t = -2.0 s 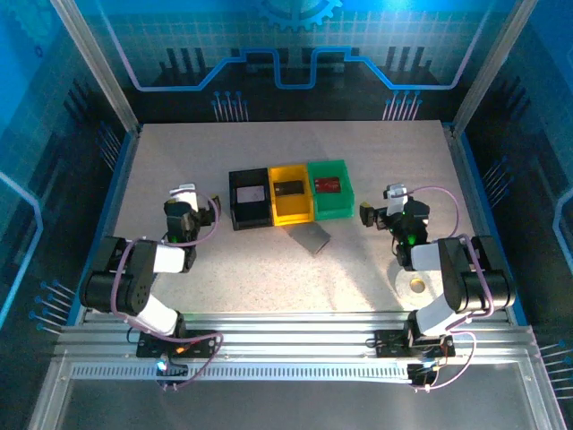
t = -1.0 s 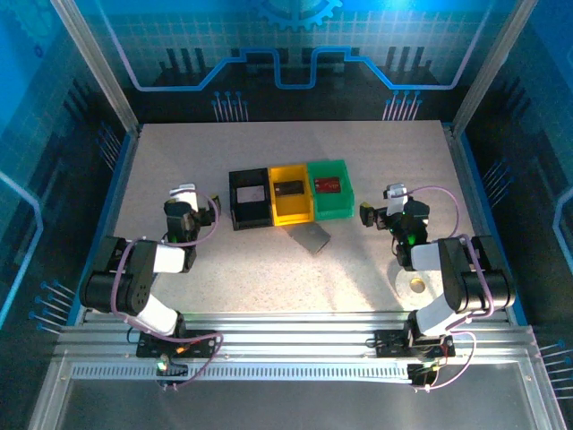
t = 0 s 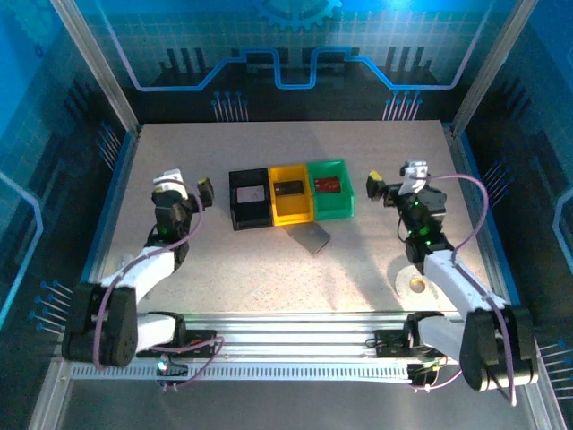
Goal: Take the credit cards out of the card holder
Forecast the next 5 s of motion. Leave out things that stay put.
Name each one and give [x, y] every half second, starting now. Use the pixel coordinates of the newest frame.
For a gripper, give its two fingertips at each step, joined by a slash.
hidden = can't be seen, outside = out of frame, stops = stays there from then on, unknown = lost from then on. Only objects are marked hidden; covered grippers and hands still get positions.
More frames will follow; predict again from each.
grey card holder: [310, 236] [310, 236] [310, 236] [310, 236] [310, 236] [309, 240] [306, 250] [303, 260] [303, 265] stops
robot's left gripper: [170, 186]/[202, 180] [186, 185]/[208, 168] [213, 230]/[239, 217] [212, 240]/[239, 227] [213, 241]/[240, 228] [214, 241]/[241, 229] [216, 243]/[244, 231] [226, 250]/[254, 239] [235, 264]/[263, 253] [239, 276]/[266, 263] [237, 276]/[264, 263]
robot's right gripper: [375, 173]/[408, 170] [331, 195]/[359, 194] [308, 247]/[336, 236] [301, 246]/[329, 233] [302, 245]/[328, 233] [303, 245]/[322, 236] [301, 266]/[319, 256] [301, 272]/[322, 261] [298, 275]/[321, 263] [301, 263]/[314, 256] [300, 262]/[314, 257]

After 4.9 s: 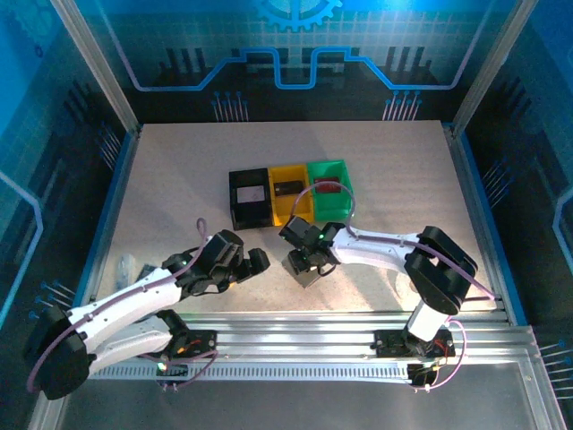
robot's right gripper: [299, 263]/[312, 257] [303, 260]/[318, 258] [304, 263]/[319, 263] [302, 261]/[315, 262] [305, 261]/[312, 262] [308, 260]/[310, 260] [315, 257]/[315, 257] [320, 249]/[320, 249] [318, 252]/[318, 252] [315, 255]/[315, 255] [322, 263]/[322, 263]

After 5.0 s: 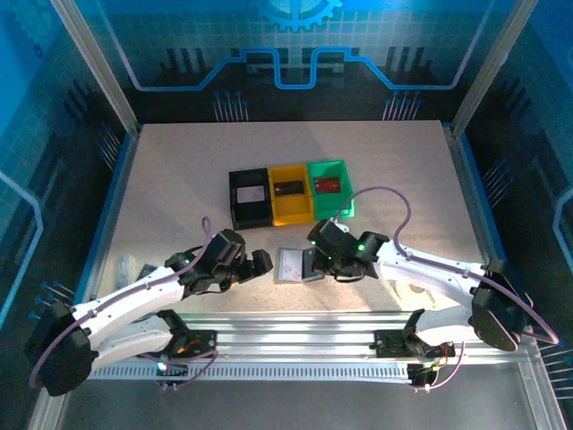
robot's left gripper: [241, 276]/[268, 265] [245, 274]/[273, 263] [251, 272]/[277, 263] [259, 274]/[283, 269] [259, 281]/[282, 276] stops
robot's right gripper: [322, 263]/[322, 263] [330, 262]/[339, 264] [310, 255]/[317, 256] [301, 260]/[306, 261] [300, 262]/[306, 263] [300, 263]/[306, 265] [298, 261]/[304, 262] [297, 261]/[302, 262] [297, 261]/[300, 261] [300, 261]/[300, 261] [304, 262]/[304, 262]

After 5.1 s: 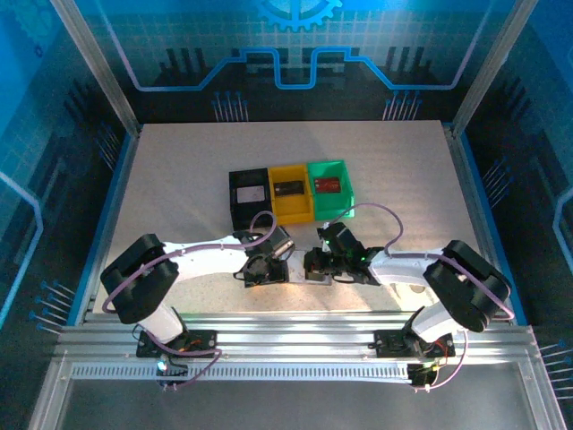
robot's right gripper: [305, 262]/[305, 262] [308, 262]/[308, 262] [308, 263]/[308, 263] [308, 261]/[308, 261] [313, 263]/[313, 263] [311, 264]/[311, 264] [306, 267]/[306, 267] [306, 265]/[306, 265] [310, 263]/[310, 263] [316, 261]/[316, 261] [319, 257]/[319, 257]

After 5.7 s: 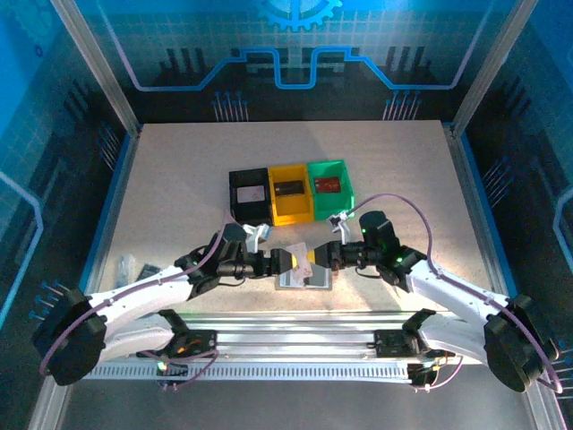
pink and white credit card: [299, 262] [296, 262] [294, 263] [288, 257] [279, 250] [272, 248] [271, 247] [270, 246] [288, 239] [292, 255] [289, 265]
robot's left gripper: [279, 266]/[295, 263] [289, 261]/[296, 259] [290, 263]/[292, 262] [288, 259]/[288, 259] [276, 246]/[276, 246] [271, 248]/[271, 248] [269, 246]/[269, 246] [267, 246]/[267, 246] [263, 254]/[271, 248] [259, 264]/[271, 262] [269, 268]/[276, 266]
robot's right gripper: [309, 256]/[309, 256] [305, 257]/[305, 257] [303, 258]/[303, 258] [302, 253]/[308, 252] [290, 270]/[297, 267] [285, 258]/[292, 259] [280, 256]/[285, 257] [279, 254]/[279, 254] [295, 245]/[295, 245] [308, 259]/[308, 259] [303, 269]/[303, 269]

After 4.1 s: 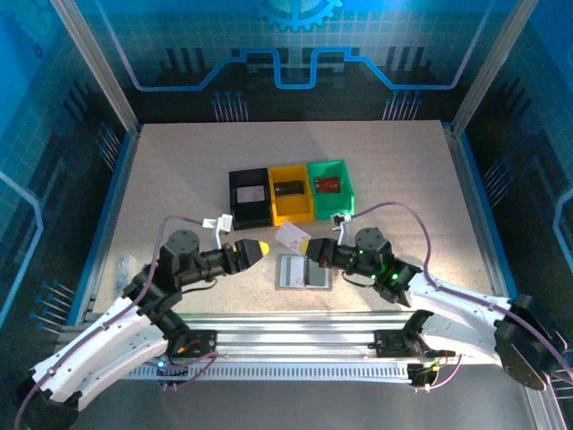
pink and white credit card: [293, 237] [292, 259] [288, 266] [286, 265] [276, 247] [264, 225] [252, 203] [247, 193] [247, 191] stops
robot's left gripper: [258, 252]/[268, 248] [261, 264]/[273, 261] [271, 268]/[276, 266] [273, 266]/[275, 266] [272, 261]/[272, 261] [258, 232]/[258, 232] [243, 206]/[243, 206] [242, 193]/[242, 193] [246, 189]/[246, 189] [249, 188]/[249, 188] [251, 189]/[251, 189]
robot's right gripper: [302, 245]/[302, 245] [306, 264]/[306, 264] [303, 269]/[303, 269] [300, 268]/[300, 268] [302, 267]/[303, 266] [319, 250]/[332, 242] [352, 249]/[380, 240] [366, 252]/[397, 241] stops

